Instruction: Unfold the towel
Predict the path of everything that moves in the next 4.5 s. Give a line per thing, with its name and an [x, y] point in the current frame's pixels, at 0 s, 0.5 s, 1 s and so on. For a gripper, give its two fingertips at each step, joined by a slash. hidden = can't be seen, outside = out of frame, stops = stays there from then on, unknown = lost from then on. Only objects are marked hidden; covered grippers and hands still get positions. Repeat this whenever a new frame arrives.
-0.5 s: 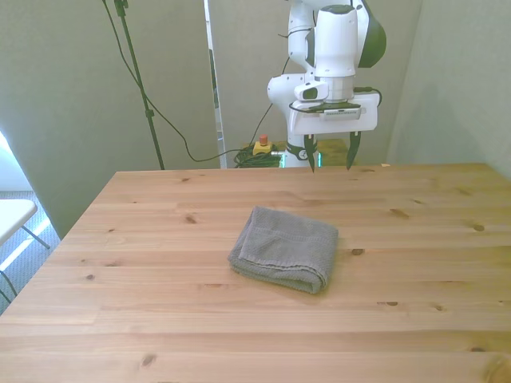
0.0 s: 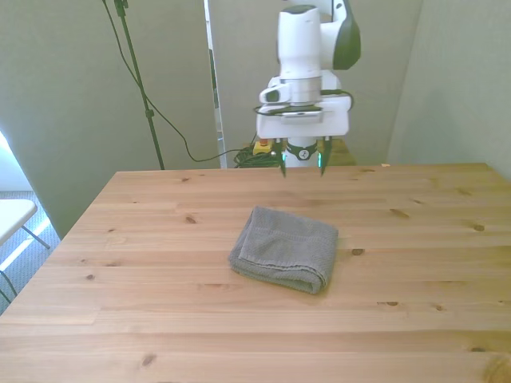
gray towel: [285, 250] [285, 250] [285, 250] [285, 249] [284, 248] [283, 246] [286, 245] [304, 246] [321, 247] [339, 254]
gripper: [273, 176]/[307, 176] [225, 206]/[256, 208] [237, 218]/[268, 217] [245, 221]/[271, 218] [252, 221]/[266, 219] [252, 208]/[253, 208] [288, 189]/[288, 189] [344, 184]/[344, 184] [382, 184]/[382, 184] [408, 200]/[409, 200]

